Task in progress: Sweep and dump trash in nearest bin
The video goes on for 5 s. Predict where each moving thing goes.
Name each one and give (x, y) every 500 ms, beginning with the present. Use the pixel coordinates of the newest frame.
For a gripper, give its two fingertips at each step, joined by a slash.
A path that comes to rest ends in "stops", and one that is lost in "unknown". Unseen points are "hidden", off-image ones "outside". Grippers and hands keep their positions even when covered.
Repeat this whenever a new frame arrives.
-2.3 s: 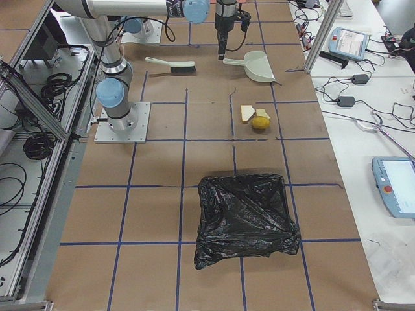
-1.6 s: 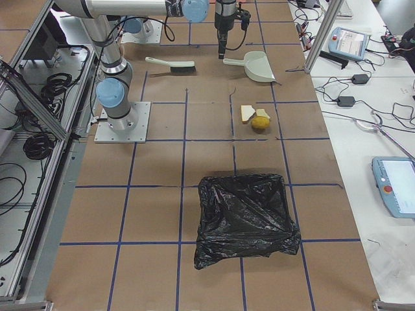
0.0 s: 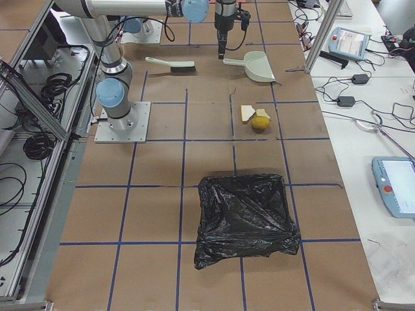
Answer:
robot's left gripper: outside/(206, 7) (193, 13)/(192, 22) (184, 28)/(182, 36) (175, 40)/(173, 48) (170, 46)/(169, 55) (169, 52)/(167, 61) (169, 55)/(167, 64) (165, 57)/(164, 66) (162, 58)/(160, 67) stops

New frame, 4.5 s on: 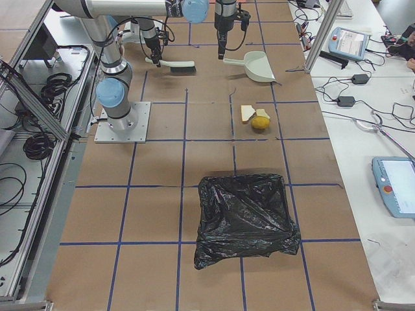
white hand brush with black bristles: (174, 65) (174, 65) (174, 65) (175, 65) (181, 59) (194, 44) (207, 30) hidden hidden hidden (223, 15)
robot's left gripper: (161, 58)/(159, 66) (161, 59)/(160, 66) (161, 60)/(160, 65) (161, 61)/(161, 64) (167, 56)/(167, 59) (182, 40)/(182, 43) (194, 24)/(194, 27) (206, 13)/(206, 16) (214, 8)/(213, 10) stops
robot's right gripper: (222, 46)/(221, 59) (222, 46)/(221, 59) (222, 46)/(221, 59) (222, 46)/(221, 59) (222, 46)/(221, 59) (222, 46)/(221, 59) (222, 46)/(221, 59) (226, 43)/(225, 56) (227, 41)/(227, 54) (231, 36)/(232, 48) (234, 34)/(235, 45)

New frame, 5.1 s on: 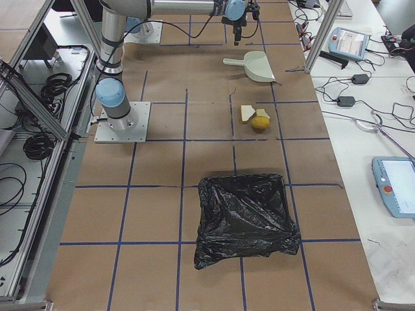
pale green dustpan: (255, 66) (255, 66) (255, 66) (255, 66) (255, 66) (255, 66) (256, 63) (258, 57) (259, 63) (259, 74) (260, 85)
robot's right gripper: (235, 34)/(236, 45) (235, 42)/(236, 52) (238, 50)/(240, 61) (238, 54)/(241, 64) (235, 58)/(238, 68) (235, 59)/(238, 68) (236, 62)/(237, 66) (238, 55)/(239, 59) (237, 51)/(238, 55) (235, 58)/(237, 62) (237, 77)/(242, 81)

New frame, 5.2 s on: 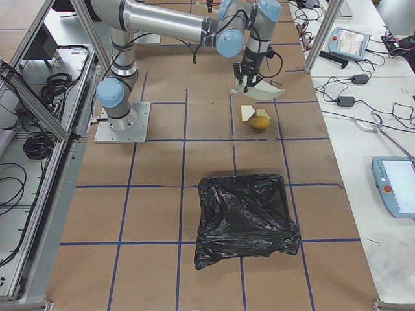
white hand brush with black bristles: (222, 14) (223, 16) (223, 19) (222, 25) (222, 33) (230, 49) (238, 66) (245, 82) (245, 95) (243, 103) (241, 111)
pale green dustpan: (261, 90) (259, 108) (259, 124) (262, 136) (265, 148) (264, 147) (262, 146) stops
robot's left gripper: (211, 10)/(210, 13) (210, 10)/(210, 13) (210, 11)/(210, 13) (209, 15)/(209, 18) (209, 28)/(209, 31) (219, 50)/(219, 53) (227, 69)/(227, 72) (232, 82)/(232, 85) (232, 88)/(232, 91) (227, 93)/(227, 96) (226, 100)/(226, 103)
robot's right gripper: (239, 87)/(244, 90) (244, 114)/(251, 117) (257, 139)/(265, 140) (269, 154)/(276, 154) (273, 161)/(280, 161) (268, 161)/(275, 160) (265, 161)/(272, 161) stops

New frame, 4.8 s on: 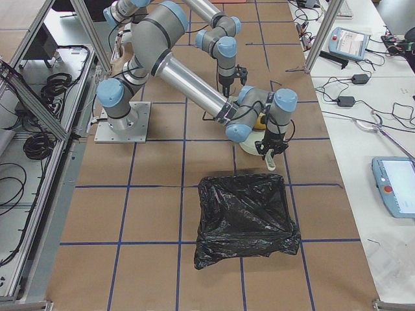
white hand brush with black bristles: (241, 108) (240, 115) (239, 121) (238, 126) (237, 126) (234, 115) (231, 104) (224, 90) (215, 76) (203, 69) (192, 63)
pale green dustpan: (260, 144) (260, 144) (260, 144) (260, 144) (260, 144) (260, 144) (259, 143) (260, 142) (260, 140) (261, 138) (259, 132)
large bread slice: hidden hidden (247, 134) (247, 136) (248, 138) (248, 137) (248, 137) (248, 136) (248, 134) (249, 132) (247, 125)
small bread piece: (263, 114) (262, 120) (262, 126) hidden hidden hidden hidden hidden hidden hidden hidden
yellow potato-like lump: (260, 122) (259, 128) (259, 133) (261, 140) (263, 145) (263, 145) (263, 145) (264, 143) (265, 141) (265, 137) (265, 135)
robot's left gripper: (226, 96)/(226, 100) (226, 105)/(227, 108) (225, 115)/(225, 118) (222, 121)/(223, 124) (219, 128)/(219, 131) (216, 122)/(217, 125) (211, 109)/(212, 112) (207, 88)/(207, 92) (197, 71)/(197, 74) (186, 63)/(186, 66) (173, 58)/(173, 62)
robot's right gripper: (263, 159)/(270, 159) (263, 159)/(270, 159) (263, 159)/(270, 159) (263, 159)/(270, 159) (263, 159)/(270, 159) (263, 158)/(270, 158) (263, 158)/(269, 158) (262, 156)/(269, 156) (263, 155)/(269, 155) (263, 153)/(270, 153) (261, 145)/(268, 146)

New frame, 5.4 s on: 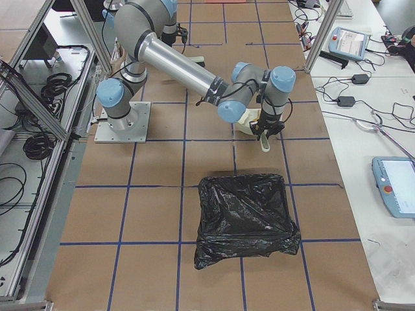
pale green dustpan: (256, 124) (250, 116) (244, 108) (243, 119) (240, 141) (237, 164) (235, 184) (234, 204) (232, 216) (230, 224) (229, 228)
large bread slice: (243, 117) (235, 107) (228, 99) (225, 110) (221, 131) (218, 152) (215, 172) (212, 192) (210, 203) (209, 209) (207, 213)
yellow potato-like lump: hidden hidden (245, 109) (243, 120) (242, 140) (240, 161) (236, 184) (232, 207) (230, 219) (227, 225) (226, 229)
robot's left gripper: (167, 58)/(168, 61) (167, 60)/(166, 63) (166, 61)/(166, 64) (167, 61)/(166, 64) (167, 61)/(167, 64) (168, 60)/(168, 63) (168, 60)/(167, 63) (168, 60)/(168, 63) (168, 60)/(168, 63) (169, 58)/(168, 64) (175, 52)/(174, 62)
robot's right gripper: (257, 137)/(264, 137) (248, 124)/(255, 124) (243, 125)/(251, 125) (242, 143)/(250, 143) (242, 173)/(251, 172) (241, 209)/(251, 208) (235, 231)/(246, 231) (229, 237)/(239, 239) (223, 244)/(234, 245) (221, 249)/(232, 251) (221, 249)/(232, 252)

